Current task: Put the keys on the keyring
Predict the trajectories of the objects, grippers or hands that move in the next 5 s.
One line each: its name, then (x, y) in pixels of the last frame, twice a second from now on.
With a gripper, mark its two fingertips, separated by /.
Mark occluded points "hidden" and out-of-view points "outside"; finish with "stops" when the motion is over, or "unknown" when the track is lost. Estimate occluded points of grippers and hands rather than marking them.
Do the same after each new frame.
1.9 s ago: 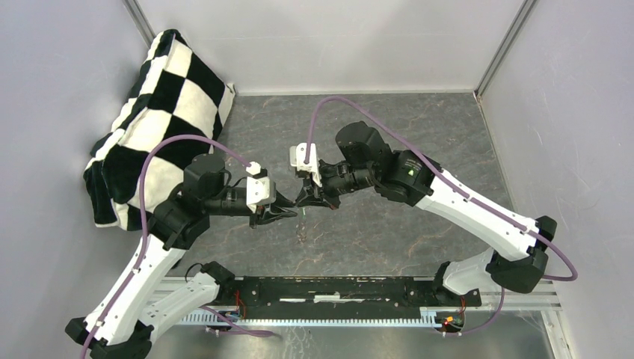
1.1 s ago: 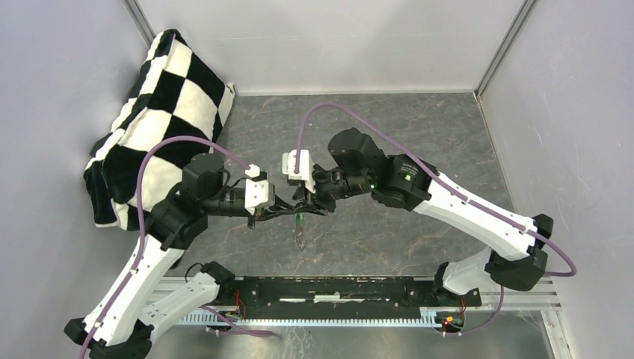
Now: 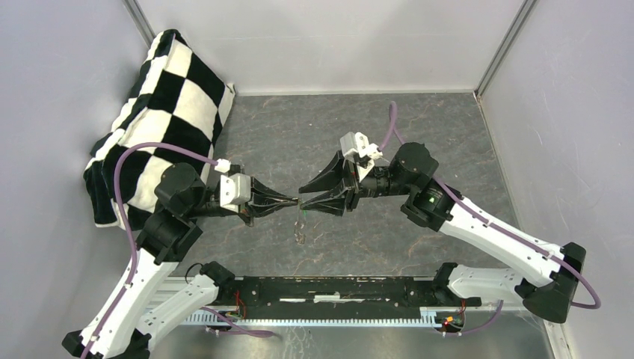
robot's right gripper: (301, 203)/(299, 190) (298, 197)/(298, 197) (297, 201)/(297, 201) (296, 208)/(296, 208) (300, 211)/(302, 195) (307, 214)/(309, 193) (300, 207)/(301, 193) (306, 201)/(306, 201) (304, 213)/(304, 208) (305, 204)/(305, 187) (297, 200)/(297, 196)

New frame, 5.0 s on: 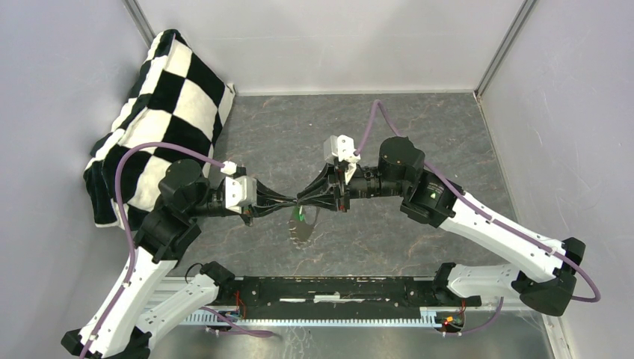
large metal keyring plate: (304, 220) (306, 222) (305, 225) (302, 229) (308, 236) (300, 234) (302, 220) (307, 196) (304, 195) (296, 212) (298, 215)
key with green tag: (301, 213) (303, 213) (303, 215) (300, 218) (303, 223) (302, 224) (304, 211) (309, 194) (309, 189) (305, 195) (303, 204)
robot's left gripper: (298, 201)/(298, 201) (298, 202)/(298, 202) (298, 210)/(298, 213) (298, 217)/(297, 219) (297, 217)/(297, 220) (296, 215)/(296, 215) (299, 203)/(299, 203) (304, 178)/(304, 178) (300, 178)/(300, 178) (296, 188)/(296, 188) (297, 191)/(297, 191)
robot's right gripper: (297, 200)/(297, 196) (299, 200)/(299, 200) (300, 207)/(300, 207) (300, 214)/(300, 214) (297, 215)/(297, 215) (297, 217)/(297, 217) (313, 221)/(316, 195) (309, 209)/(316, 183) (304, 197)/(308, 183) (306, 195)/(311, 179) (307, 196)/(308, 187)

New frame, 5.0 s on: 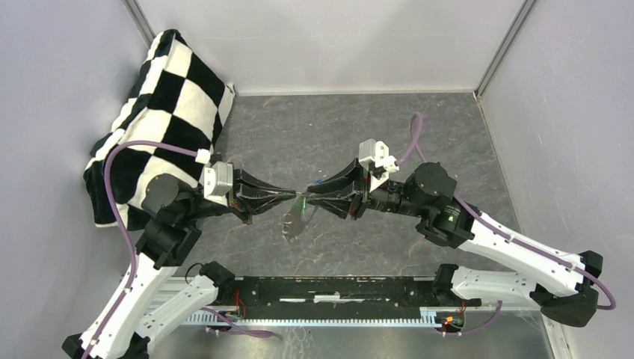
large metal keyring plate: (298, 215) (300, 206) (307, 216) (305, 219) (303, 221) (302, 221) (303, 222) (305, 225) (305, 226) (301, 225) (303, 211)
key with green tag: (303, 204) (304, 202) (304, 204) (303, 208) (303, 210) (302, 213) (304, 217) (305, 222) (303, 223) (302, 220) (302, 204)
robot's left gripper: (297, 192)/(297, 192) (297, 192)/(297, 192) (297, 192)/(297, 192) (298, 191)/(298, 191) (298, 193)/(298, 193) (298, 196)/(298, 196) (300, 205)/(300, 210) (299, 214)/(299, 217) (299, 214)/(298, 218) (298, 217)/(298, 217) (297, 199)/(297, 199)
robot's right gripper: (306, 196)/(307, 188) (306, 196)/(306, 196) (307, 195)/(307, 195) (305, 203)/(306, 197) (302, 196)/(303, 186) (299, 198)/(299, 198) (302, 204)/(302, 204) (301, 212)/(301, 212) (299, 215)/(299, 215) (298, 216)/(298, 214) (327, 193)/(334, 174)

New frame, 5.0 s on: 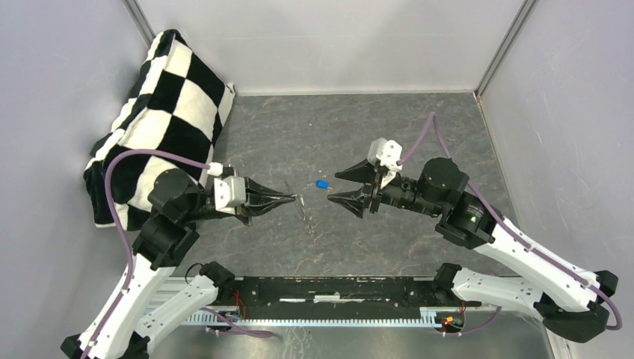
large metal keyring plate: (303, 210) (302, 204) (305, 200) (304, 201) (301, 204) (299, 206) (297, 206) (294, 207) (302, 207) (301, 198) (301, 186)
key with green tag: (302, 202) (304, 195) (304, 189) (303, 187) (303, 186) (305, 189) (307, 192) (304, 195) (305, 189) (303, 183) (300, 173)
robot's left gripper: (296, 196)/(296, 196) (299, 185)/(299, 185) (300, 182)/(300, 182) (299, 182)/(299, 182) (299, 182)/(299, 182) (299, 183)/(299, 183) (299, 185)/(299, 185) (300, 184)/(300, 184) (302, 190)/(302, 190) (300, 186)/(300, 186) (293, 163)/(293, 163)
robot's right gripper: (327, 194)/(334, 174) (311, 200)/(317, 176) (301, 202)/(306, 179) (308, 186)/(311, 176) (302, 190)/(305, 180) (304, 181)/(304, 181) (309, 192)/(309, 192) (302, 194)/(302, 194) (307, 187)/(307, 187) (310, 198)/(317, 177) (305, 210)/(318, 182)

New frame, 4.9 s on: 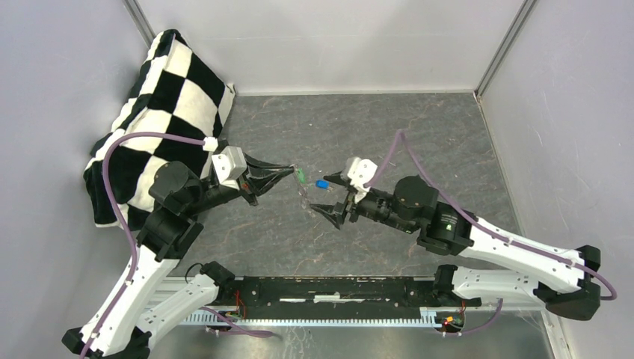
large metal keyring plate: (302, 188) (294, 180) (290, 186) (231, 221) (208, 233) (202, 238) (208, 238) (240, 226) (283, 210) (298, 199) (298, 195)
key with green tag: (300, 175) (298, 171) (297, 178) hidden (207, 198) hidden hidden hidden hidden (286, 175) (286, 175)
robot's left gripper: (294, 167)/(294, 167) (292, 159)/(292, 159) (289, 154)/(295, 165) (285, 156)/(291, 167) (248, 169)/(257, 181) (221, 214)/(222, 226) (220, 220)/(219, 231) (250, 202)/(249, 212) (306, 189)/(307, 196) (272, 167)/(279, 186) (251, 157)/(264, 177)
robot's right gripper: (310, 204)/(322, 179) (291, 207)/(308, 178) (301, 189)/(303, 187) (308, 196)/(313, 192) (303, 221)/(312, 209) (297, 230)/(304, 218) (323, 216)/(333, 205) (335, 206)/(346, 197) (343, 210)/(354, 200) (314, 227)/(313, 214) (304, 228)/(300, 219)

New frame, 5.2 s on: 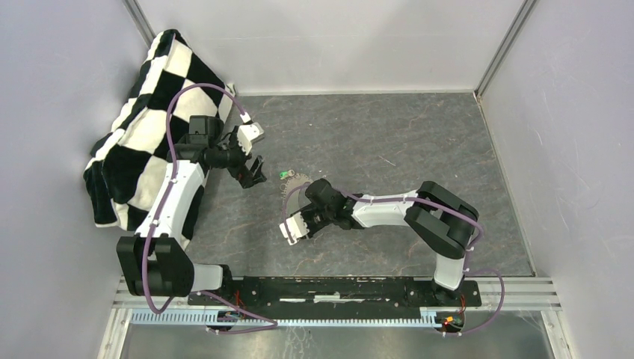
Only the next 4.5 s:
large metal keyring plate: (297, 195) (297, 195) (297, 195) (297, 195) (296, 195) (295, 195) hidden hidden (276, 200) (284, 212)
key with green tag: (286, 175) (286, 175) (286, 174) (286, 174) (286, 174) (291, 172) hidden hidden hidden (285, 234)
robot's left gripper: (252, 158)/(266, 178) (253, 158)/(267, 178) (254, 160)/(267, 179) (255, 161)/(267, 180) (255, 160)/(267, 179) (253, 161)/(265, 179) (252, 180)/(260, 201) (258, 200)/(263, 222) (267, 206)/(268, 224) (264, 183)/(272, 210)
robot's right gripper: (302, 224)/(299, 217) (301, 219)/(298, 214) (302, 221)/(296, 211) (305, 217)/(300, 209) (304, 217)/(301, 213) (300, 218)/(300, 218) (289, 217)/(289, 217) (281, 208)/(281, 208) (276, 193)/(276, 193) (283, 206)/(283, 206)

